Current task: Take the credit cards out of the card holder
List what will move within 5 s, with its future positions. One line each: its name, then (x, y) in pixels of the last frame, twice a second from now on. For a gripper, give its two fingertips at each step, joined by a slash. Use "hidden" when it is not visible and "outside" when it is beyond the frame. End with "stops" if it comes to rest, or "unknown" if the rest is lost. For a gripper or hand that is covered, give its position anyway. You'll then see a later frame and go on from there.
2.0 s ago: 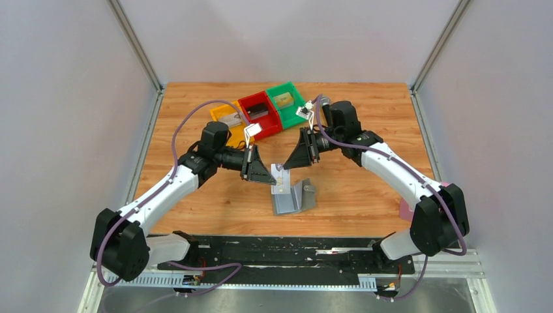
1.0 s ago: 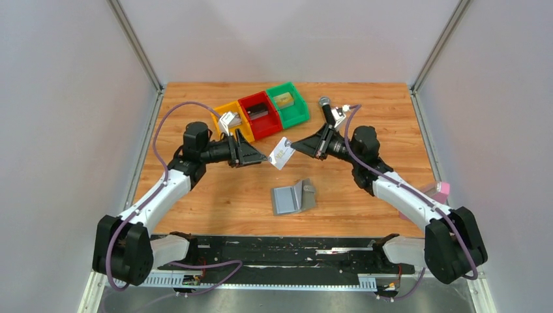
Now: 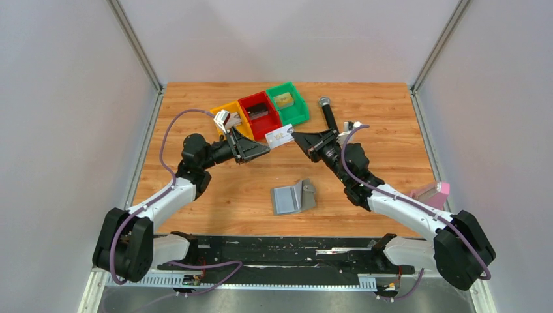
white credit card: (279, 136) (280, 139) (280, 141) (278, 141) (271, 135) (249, 119) (239, 118) (229, 118) stops
robot's left gripper: (269, 149)/(269, 147) (269, 151)/(271, 148) (270, 151)/(270, 149) (268, 148)/(268, 148) (263, 140)/(263, 140) (237, 121)/(237, 121) (222, 117)/(222, 117) stops
robot's right gripper: (294, 133)/(294, 134) (294, 138)/(294, 139) (293, 139)/(293, 140) (291, 141)/(292, 143) (296, 138)/(302, 150) (307, 144)/(314, 154) (307, 149)/(319, 156) stops

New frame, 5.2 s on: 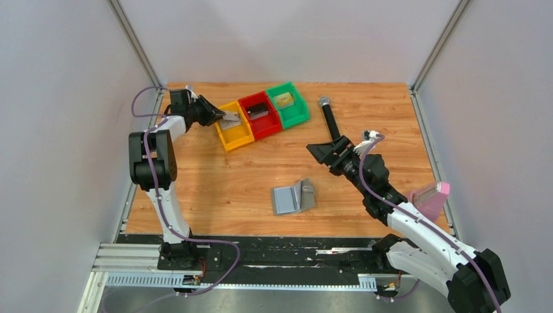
robot's left gripper: (221, 116)/(224, 113) (215, 119)/(221, 112) (221, 143)/(228, 136) (232, 166)/(240, 162) (230, 168)/(238, 164) (230, 169)/(238, 165) (231, 169)/(239, 165) (233, 175)/(241, 171) (255, 184)/(260, 182) (275, 191)/(278, 190) (293, 190)/(296, 189)
robot's right gripper: (308, 145)/(320, 155) (309, 155)/(326, 165) (296, 172)/(308, 176) (273, 190)/(290, 190) (278, 197)/(298, 194) (276, 201)/(295, 197) (279, 200)/(294, 197) (279, 198)/(291, 196) (281, 199)/(290, 198) (284, 196)/(292, 196) (287, 194)/(302, 194)

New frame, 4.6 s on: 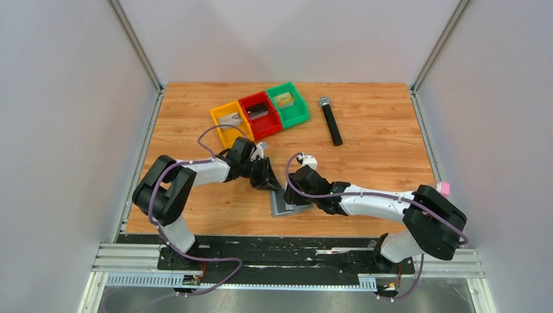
black credit card: (283, 201) (285, 201) (285, 201) (285, 201) (285, 201) (286, 201) (286, 201) (287, 201) (288, 200) (292, 198) (295, 193)
robot's left gripper: (279, 189)/(281, 188) (296, 190)/(299, 189) (300, 190)/(303, 190) (291, 183)/(293, 182) (281, 191)/(284, 190) (279, 195)/(280, 194) stops
robot's right gripper: (285, 196)/(292, 196) (288, 192)/(303, 191) (288, 192)/(293, 191) (292, 196)/(296, 196) (292, 195)/(295, 196) (293, 198)/(296, 198) (292, 199)/(294, 199) (292, 198)/(293, 198) (294, 198)/(294, 198) (297, 196)/(298, 196) (303, 194)/(304, 194)

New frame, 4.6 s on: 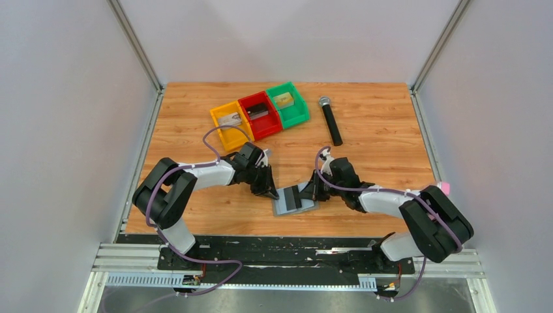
black credit card: (293, 198) (295, 191) (298, 185) (298, 179) (294, 178) (291, 176) (289, 173) (289, 170) (289, 170) (291, 182) (292, 184)
robot's left gripper: (277, 197)/(278, 197) (277, 197)/(278, 197) (279, 185)/(286, 183) (275, 172)/(284, 163) (278, 173)/(286, 163) (280, 176)/(284, 169) (283, 171)/(283, 171) (281, 169)/(281, 169) (280, 167)/(280, 167) (281, 179)/(281, 179) (283, 180)/(283, 180)
robot's right gripper: (298, 195)/(299, 195) (305, 194)/(306, 194) (307, 185)/(308, 185) (302, 180)/(303, 179) (297, 182)/(297, 181) (290, 183)/(291, 182) (288, 188)/(294, 180) (300, 174)/(311, 167) (301, 172)/(309, 169) (295, 169)/(299, 164) (288, 180)/(288, 178)

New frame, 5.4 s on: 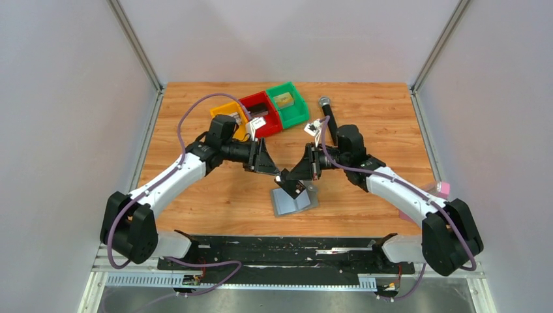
black credit card: (289, 184) (284, 165) (282, 158) (280, 165) (279, 172) (277, 177) (274, 154) (270, 129) (264, 112) (258, 108) (256, 107)
robot's left gripper: (275, 172)/(280, 172) (276, 166)/(280, 164) (280, 159)/(280, 159) (279, 167)/(279, 167) (275, 177)/(275, 177) (274, 180)/(274, 180) (268, 174)/(276, 175) (227, 154)/(249, 155) (192, 153)/(218, 150) stops
robot's right gripper: (286, 176)/(286, 176) (285, 156)/(285, 156) (282, 151)/(284, 151) (292, 152)/(294, 148) (290, 161)/(291, 159) (285, 165)/(285, 164) (286, 160)/(286, 159) (286, 127)/(286, 127) (273, 105)/(274, 105) (267, 101)/(268, 102) (264, 100)/(264, 100)

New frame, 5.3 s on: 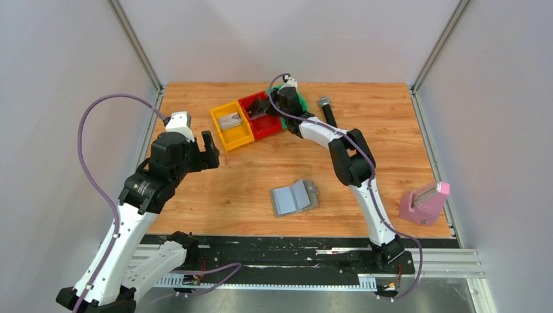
robot's left gripper: (191, 153)/(217, 150) (191, 153)/(217, 150) (191, 153)/(217, 150) (191, 153)/(217, 151) (211, 167)/(234, 165) (215, 168)/(237, 167) (216, 167)/(238, 167) (216, 166)/(238, 167) (215, 166)/(237, 167) (216, 167)/(238, 167) (238, 181)/(252, 179)
robot's right gripper: (263, 103)/(264, 104) (262, 105)/(265, 106) (262, 100)/(266, 101) (263, 104)/(267, 105) (272, 134)/(279, 134) (274, 181)/(285, 181) (273, 187)/(288, 186) (277, 196)/(294, 193) (277, 201)/(294, 197) (279, 199)/(292, 196) (282, 200)/(291, 199)

